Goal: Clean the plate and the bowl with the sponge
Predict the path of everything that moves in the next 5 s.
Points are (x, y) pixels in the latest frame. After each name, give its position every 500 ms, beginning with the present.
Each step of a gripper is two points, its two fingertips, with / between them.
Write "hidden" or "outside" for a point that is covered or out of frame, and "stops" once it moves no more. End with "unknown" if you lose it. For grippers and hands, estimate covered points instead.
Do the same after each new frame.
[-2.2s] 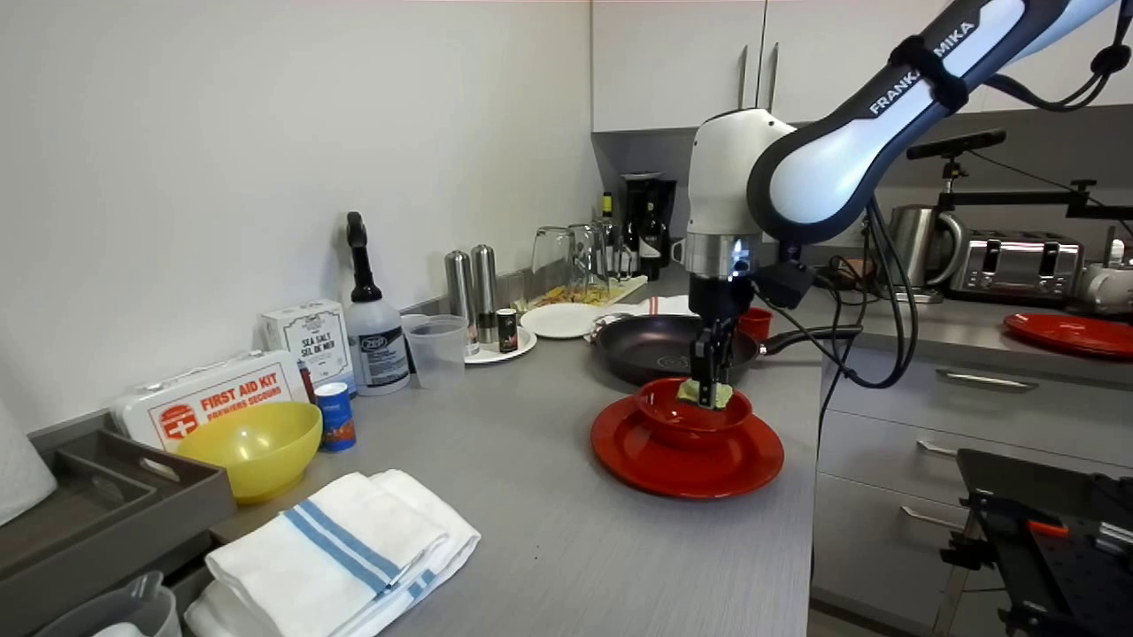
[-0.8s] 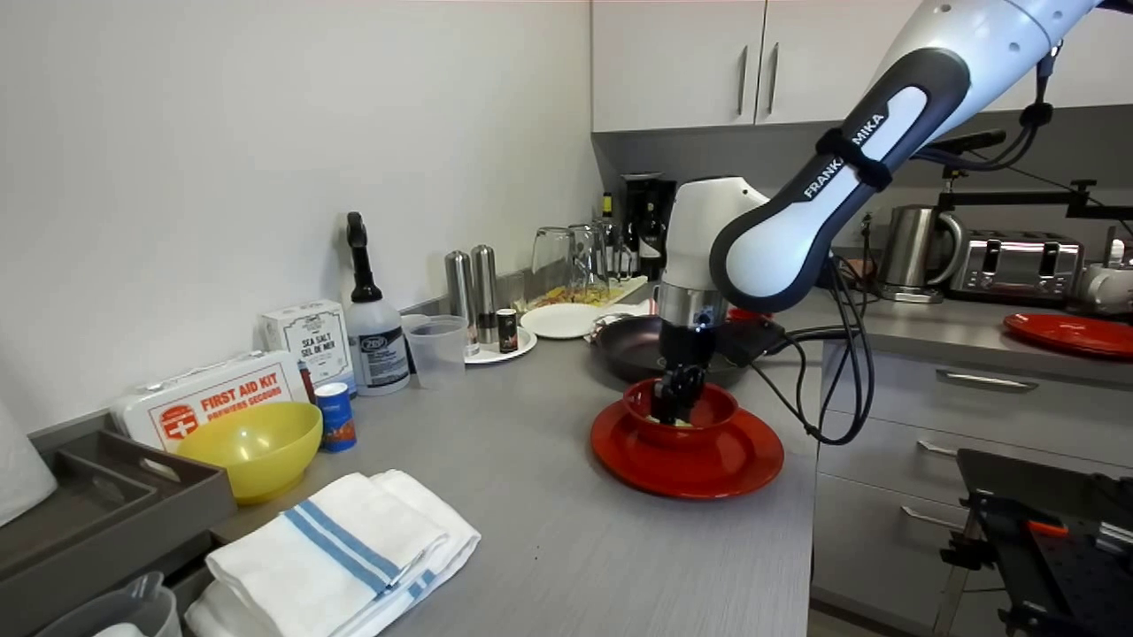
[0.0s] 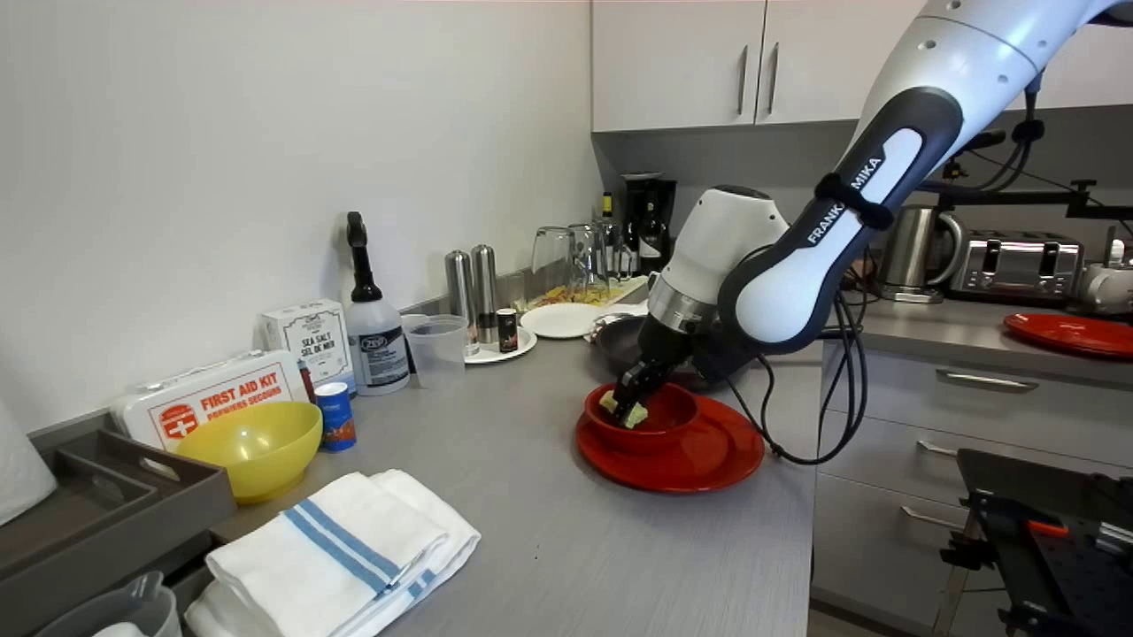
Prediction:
yellow-green sponge: (623, 409) (637, 413) (664, 421) (682, 416) (681, 422) (671, 433) (660, 445) (659, 442) (661, 433) (664, 425) (677, 439)
red bowl: (641, 416) (650, 414) (674, 419) (694, 417) (693, 420) (681, 427) (669, 433) stops
gripper: (634, 411)/(617, 422) (649, 415)/(633, 427) (676, 420)/(663, 437) (696, 414)/(689, 436) (689, 402)/(685, 427) (680, 423)/(672, 446) (670, 449)/(655, 468) (663, 457)/(642, 467) (665, 437)/(644, 443) (681, 432)/(658, 435) (701, 442)/(678, 446)

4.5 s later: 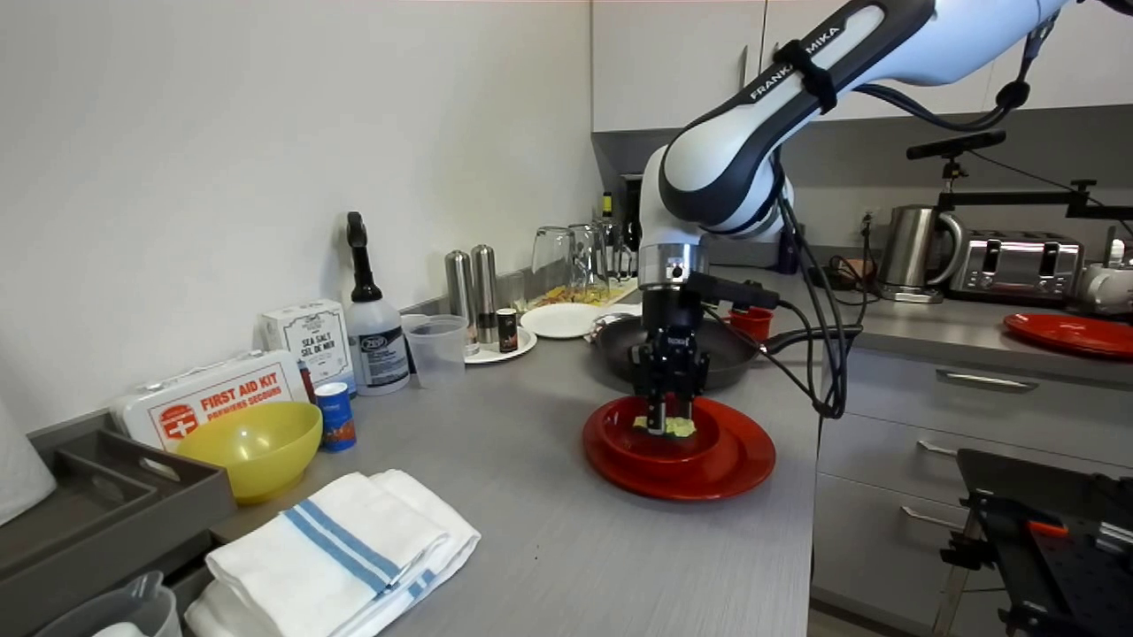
yellow-green sponge: (664, 425) (678, 440) (692, 455) (670, 439) (653, 419) (645, 391) (642, 373) (652, 387) (661, 400) (663, 417) (661, 439)
red bowl: (660, 435) (668, 438) (676, 441) (661, 428) (650, 419) (646, 413) (642, 409) (641, 408) (645, 408) (653, 415) (657, 428)
gripper: (683, 433)/(660, 436) (702, 443)/(679, 447) (713, 461)/(690, 466) (694, 454)/(672, 460) (664, 428)/(646, 439) (652, 399)/(638, 415) (648, 363)/(633, 379) (655, 373)/(639, 390) (673, 405)/(657, 423) (674, 424)/(658, 440) (673, 452)/(656, 465)

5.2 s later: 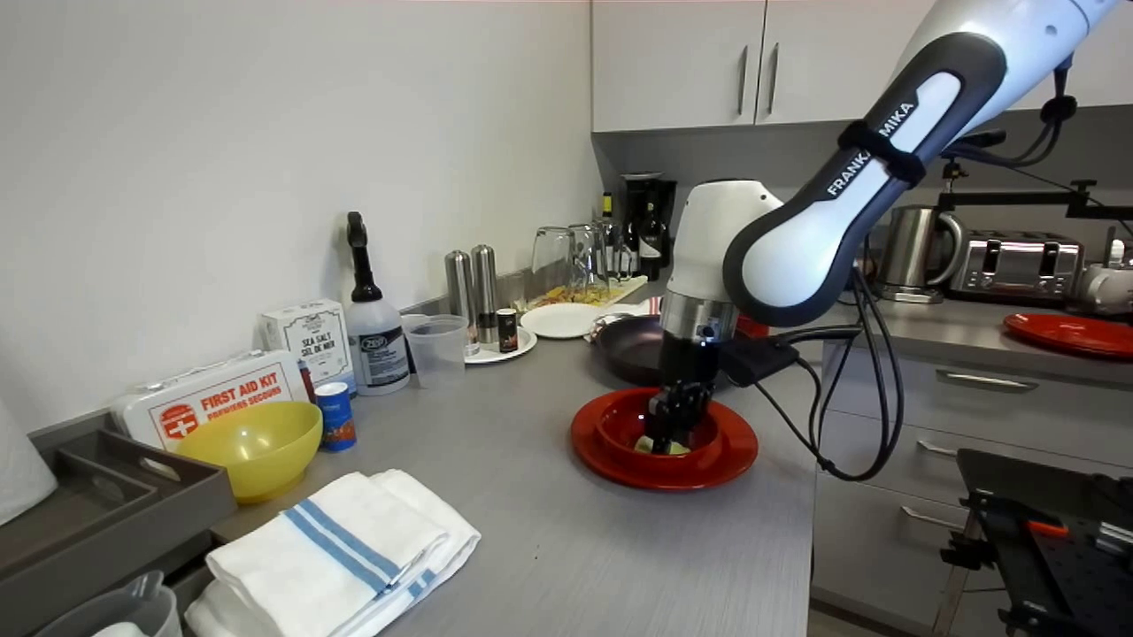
yellow-green sponge: (660, 448) (654, 445) (646, 435) (632, 431) (634, 426) (664, 420) (693, 413) (709, 407) (711, 402) (708, 398) (686, 392)
red bowl: (659, 434) (666, 437) (666, 437) (656, 433) (650, 425) (675, 419) (701, 413) (707, 411) (708, 410) (707, 409) (692, 408)
red plate: (664, 439) (664, 439) (664, 441) (664, 441) (669, 439) (677, 438) (686, 437) stops
gripper: (677, 455)/(658, 466) (669, 456)/(649, 460) (661, 446)/(640, 446) (647, 444)/(626, 444) (649, 434)/(629, 439) (692, 420)/(676, 434) (706, 414)/(695, 432) (720, 401)/(714, 424) (723, 395)/(718, 419) (715, 388)/(712, 413) (696, 376)/(691, 401)

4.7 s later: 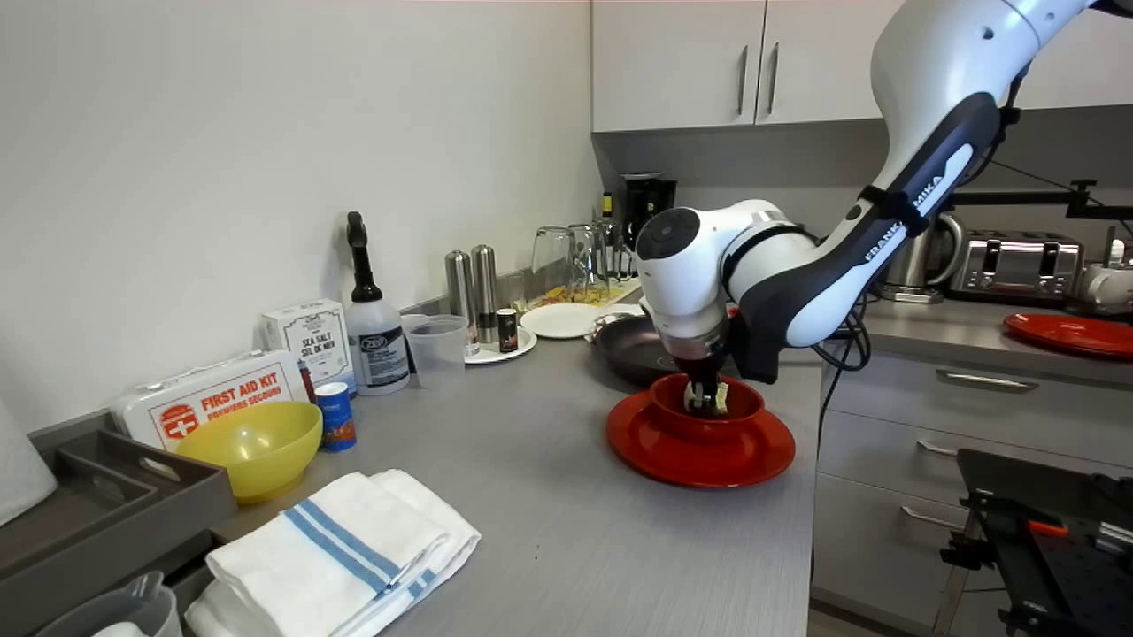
yellow-green sponge: (706, 396) (676, 389) (646, 382) (646, 412) (641, 430) (671, 433) (688, 431) (686, 413) (683, 366) (732, 341) (774, 363)
red bowl: (706, 409) (685, 407) (664, 405) (662, 408) (660, 426) (681, 429) (694, 429) stops
gripper: (712, 386)/(709, 411) (681, 374)/(673, 398) (656, 380)/(643, 400) (657, 418)/(639, 431) (653, 438)/(633, 445) (690, 444)/(671, 453) (707, 436)/(690, 447) (697, 416)/(681, 428) (697, 366)/(683, 378) (742, 339)/(728, 349) (797, 366)/(779, 375)

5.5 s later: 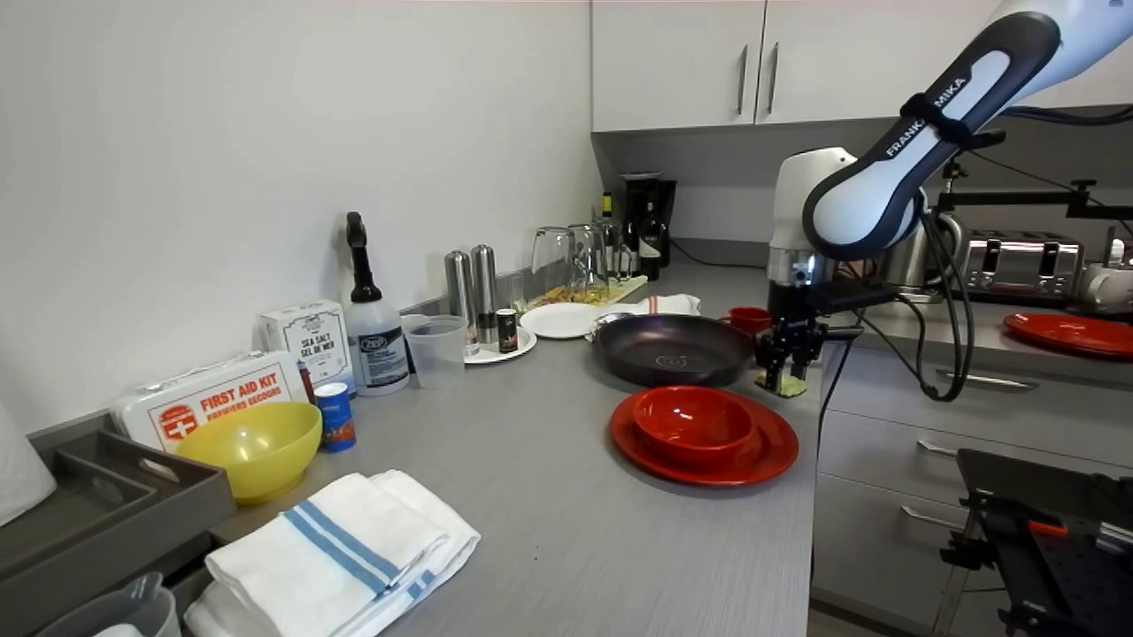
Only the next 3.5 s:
gripper: (794, 386)/(774, 392) (788, 403)/(767, 409) (797, 399)/(760, 410) (787, 373)/(749, 383) (785, 336)/(763, 351) (818, 347)/(812, 367) (851, 371)/(851, 397) (860, 369)/(861, 395)

